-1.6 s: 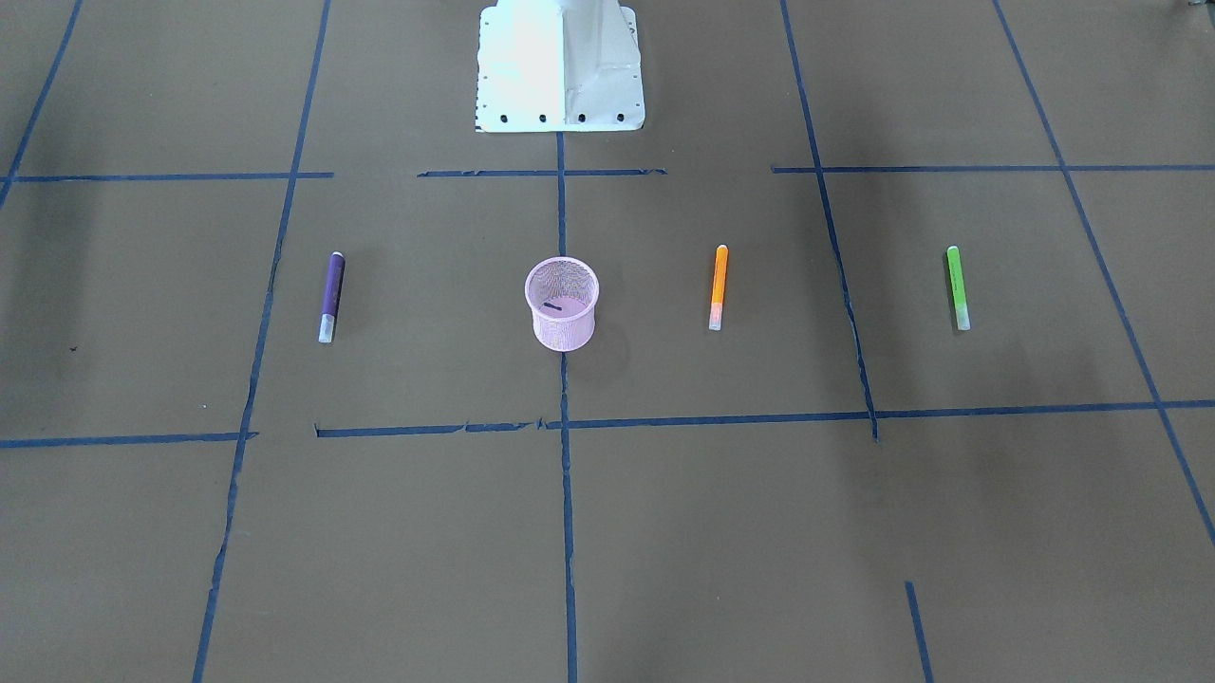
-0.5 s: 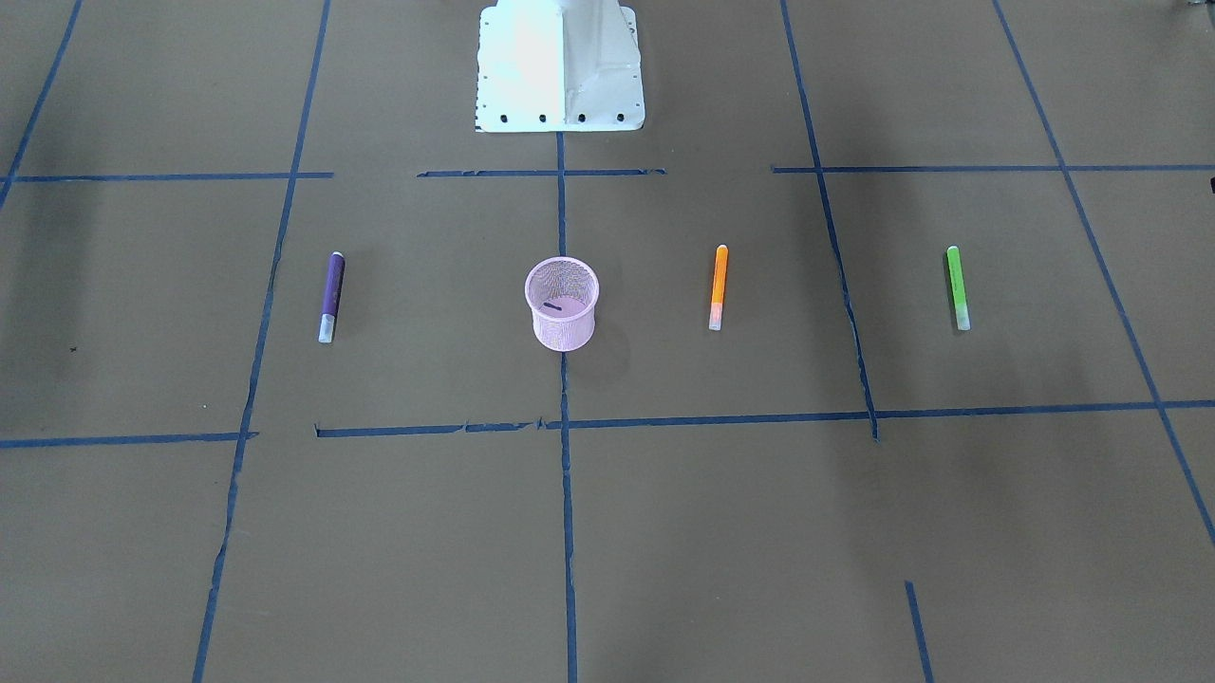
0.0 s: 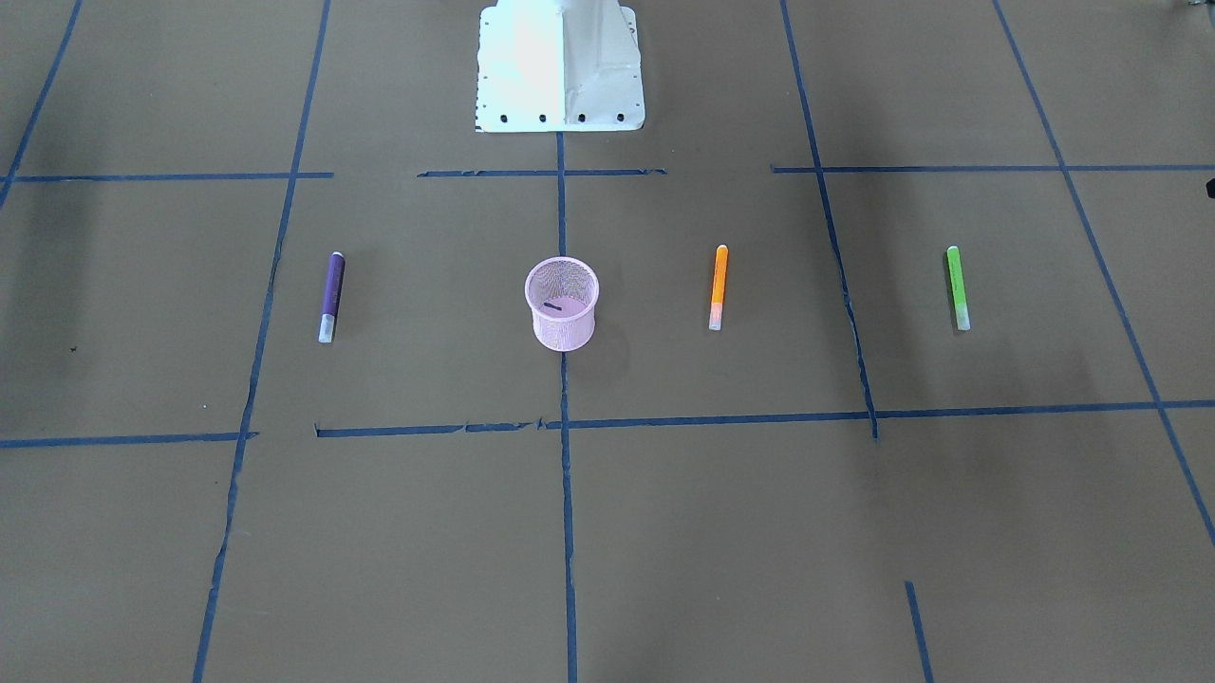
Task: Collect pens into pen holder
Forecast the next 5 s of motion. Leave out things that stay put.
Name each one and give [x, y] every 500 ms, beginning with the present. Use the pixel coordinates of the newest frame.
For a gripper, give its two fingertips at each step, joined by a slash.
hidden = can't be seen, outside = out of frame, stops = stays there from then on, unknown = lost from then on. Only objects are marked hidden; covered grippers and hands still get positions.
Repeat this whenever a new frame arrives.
green highlighter pen: [957, 288] [957, 288] [957, 288] [957, 288] [957, 288] [957, 288] [952, 288] [902, 283] [767, 269] [632, 255] [572, 255]
robot's left gripper: outside/[1209, 192] [1208, 243]/[1141, 225] [1065, 278]/[1003, 265] [1004, 285]/[945, 278] [983, 292]/[931, 286] [972, 294]/[939, 290] [959, 293]/[947, 291] [909, 290]/[898, 286] [772, 279]/[759, 272] [620, 268]/[606, 262] [557, 272]/[542, 267]

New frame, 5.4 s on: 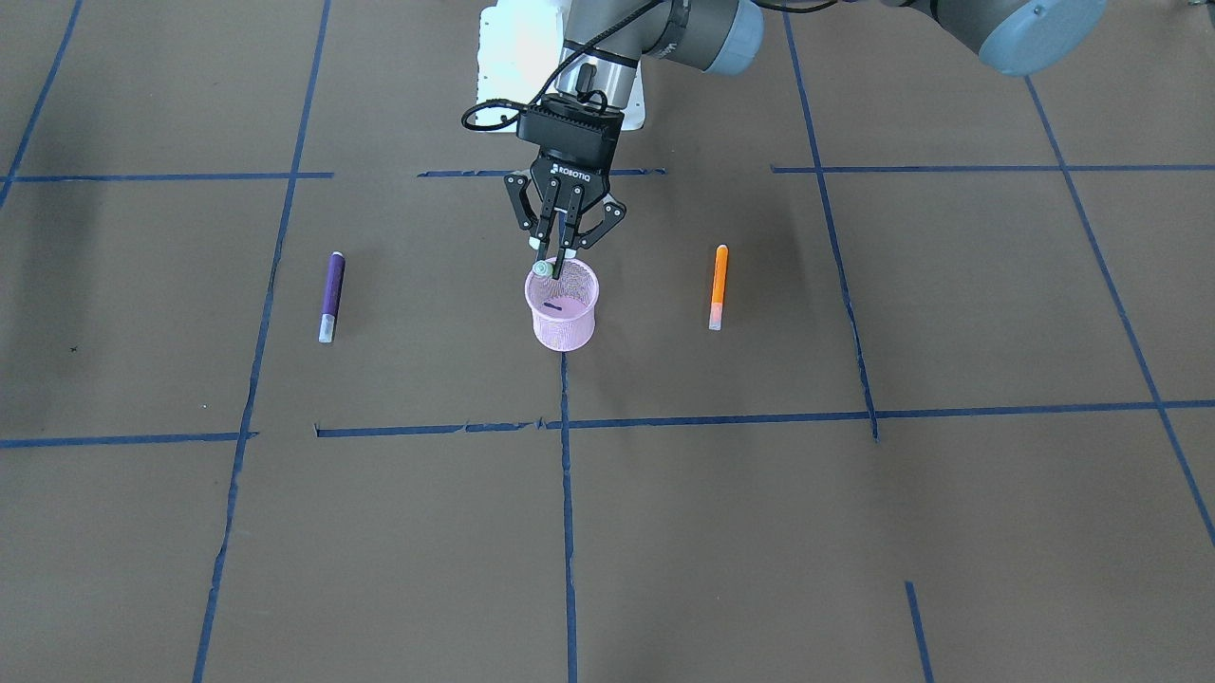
green highlighter pen: [556, 260] [562, 284] [563, 302] stops
robot's left gripper: [555, 278]/[541, 274] [564, 283]/[528, 272] [584, 285]/[512, 260] [626, 315]/[550, 291] [779, 354]/[704, 335] [841, 357]/[768, 338] [844, 354]/[771, 335] [844, 351]/[770, 332] stops

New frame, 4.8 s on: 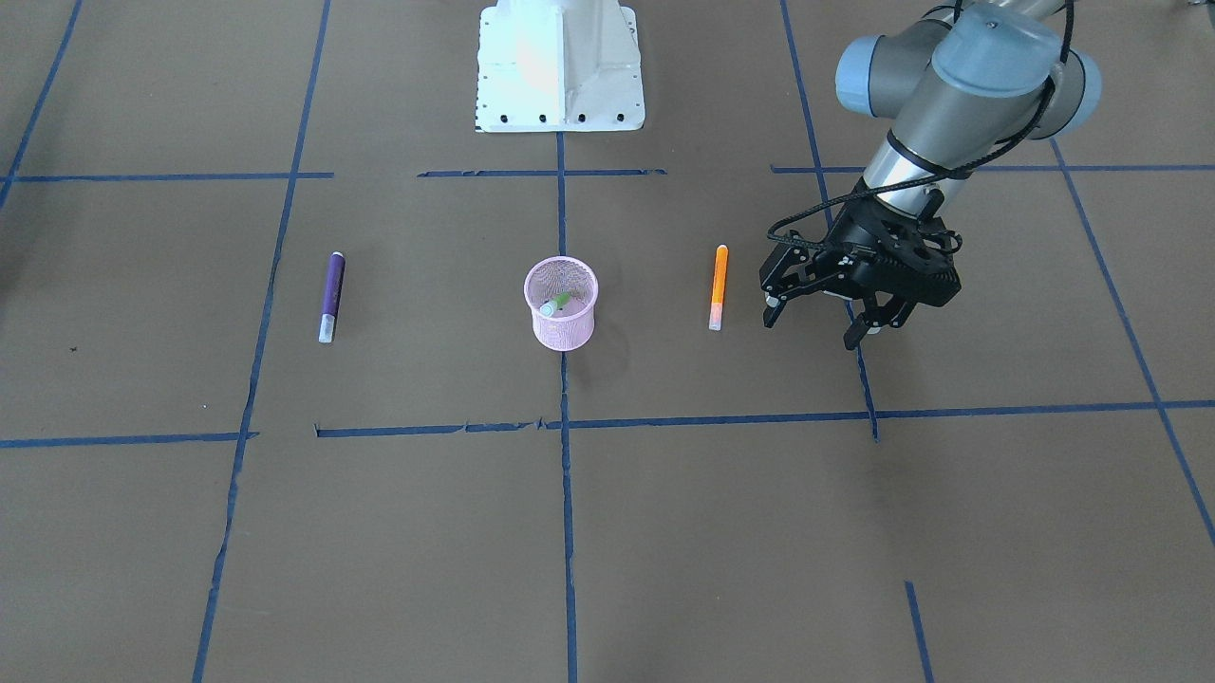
yellow highlighter pen: hidden hidden hidden hidden hidden hidden [526, 242] [539, 267] [553, 291] [562, 307] [562, 307]
robot's left gripper: [843, 344]/[769, 323] [842, 342]/[769, 320] [846, 342]/[772, 321] [847, 342]/[773, 321] [846, 342]/[772, 321] [844, 342]/[770, 320] [842, 341]/[768, 319] [840, 341]/[766, 319] [839, 341]/[766, 319] [842, 346]/[769, 326] [818, 343]/[750, 330]
robot's right gripper: outside outside outside outside [166, 326]/[152, 335] [410, 290]/[397, 299] [537, 245]/[524, 252] [553, 261]/[540, 266] [563, 261]/[526, 276] [563, 244]/[494, 274] [472, 299]/[404, 325]

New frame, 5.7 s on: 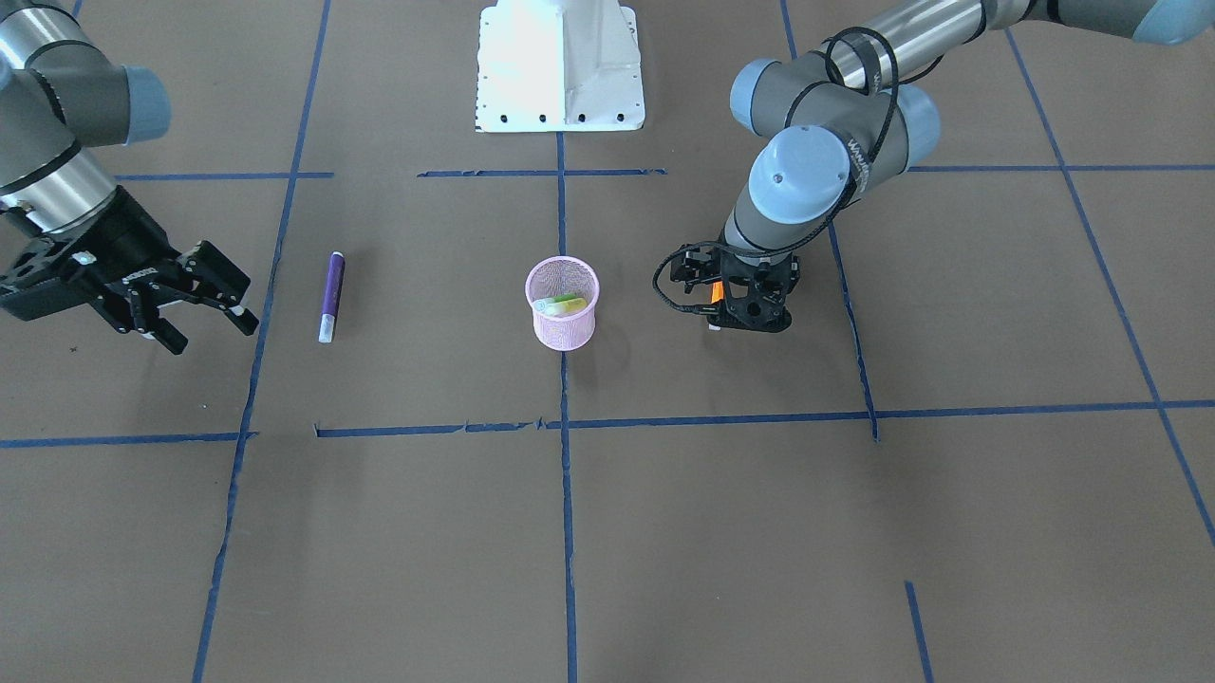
orange highlighter pen: [718, 286] [718, 286] [718, 286] [714, 286] [697, 286] [680, 286] [659, 286] [608, 284] [577, 285] [575, 292] [573, 300]
robot's left gripper: [753, 294]/[690, 286] [747, 304]/[692, 297] [741, 303]/[702, 297] [732, 297]/[700, 292] [722, 295]/[708, 293] [707, 295]/[695, 292] [656, 299]/[643, 295] [593, 299]/[579, 296] [576, 291]/[562, 288] [581, 273]/[526, 256] [633, 284]/[557, 259]
robot's right gripper: [255, 332]/[190, 350] [186, 325]/[124, 341] [182, 324]/[120, 340] [183, 324]/[121, 340] [179, 322]/[118, 338] [170, 320]/[108, 337] [167, 319]/[105, 337] [167, 322]/[105, 339] stops

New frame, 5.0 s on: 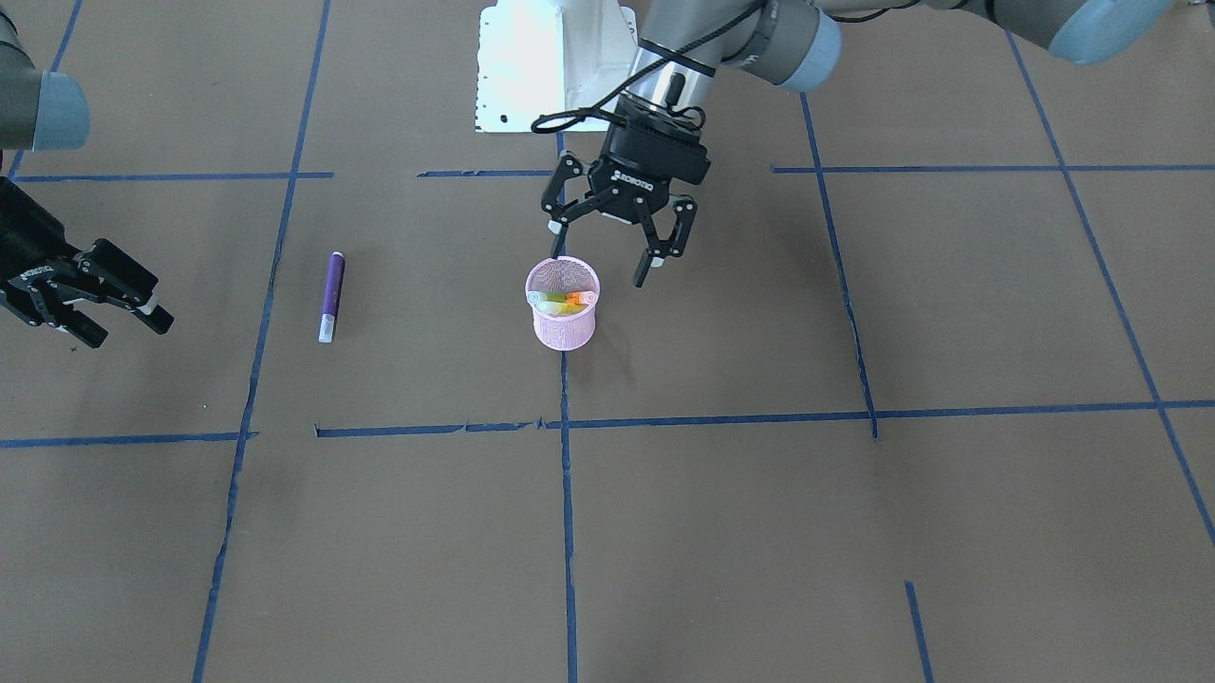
purple highlighter pen: [330, 298] [330, 298] [330, 298] [330, 298] [330, 298] [330, 298] [346, 293] [370, 285] [442, 263] [513, 241] [537, 260]
robot's left gripper: [638, 286]/[562, 261] [780, 322]/[707, 304] [834, 329]/[762, 314] [847, 329]/[776, 316] stops
robot's right gripper: [169, 329]/[107, 342] [236, 329]/[172, 335] [340, 293]/[272, 295] [360, 286]/[294, 293] [366, 299]/[311, 304] [357, 302]/[322, 305] [347, 302]/[335, 304] [381, 289]/[368, 291] [467, 265]/[453, 268] [525, 255]/[511, 258] [545, 266]/[531, 269]

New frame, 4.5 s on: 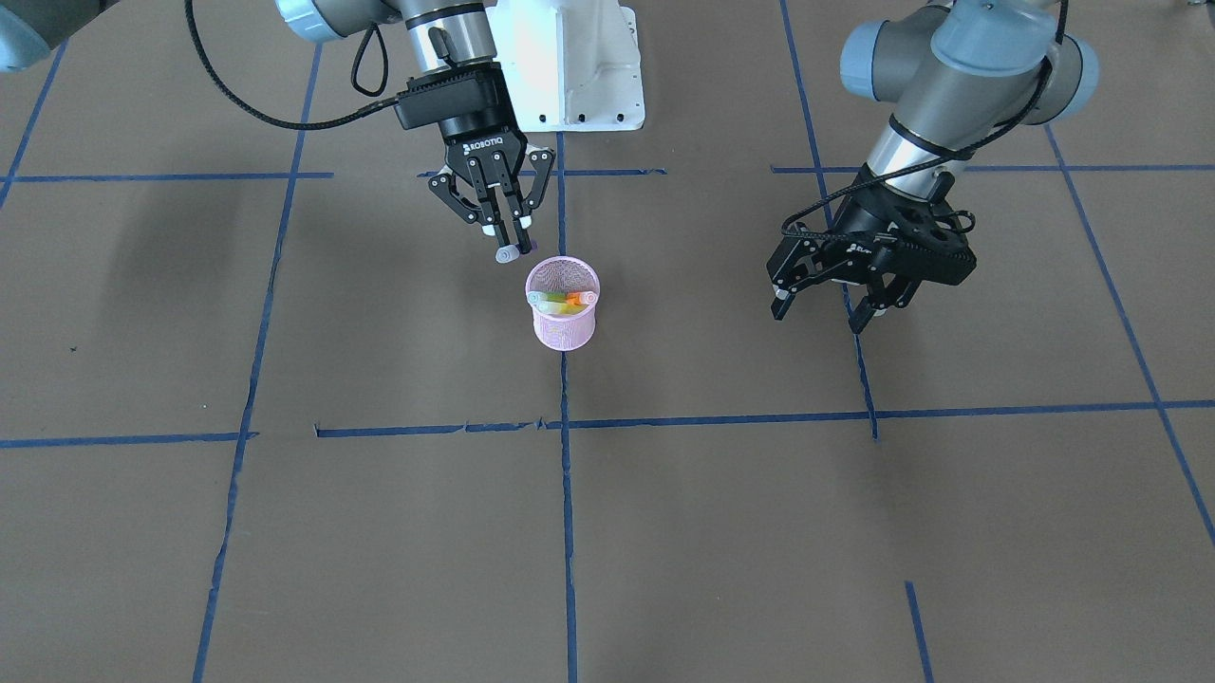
purple highlighter pen: [513, 241] [537, 260] [552, 276] [559, 288] [566, 300] stops
robot's left gripper: [850, 329]/[778, 316] [849, 328]/[778, 315] [849, 329]/[778, 316] [850, 329]/[778, 316] [910, 337]/[836, 323] [1054, 334]/[975, 316] [1201, 291]/[1122, 278] outside/[1193, 256] outside outside outside
robot's right gripper: [525, 255]/[511, 258] [545, 266]/[531, 269] [557, 279]/[541, 282] [586, 255]/[517, 267] [514, 263]/[436, 282] [294, 332]/[206, 351] [66, 371]/outside outside outside outside outside

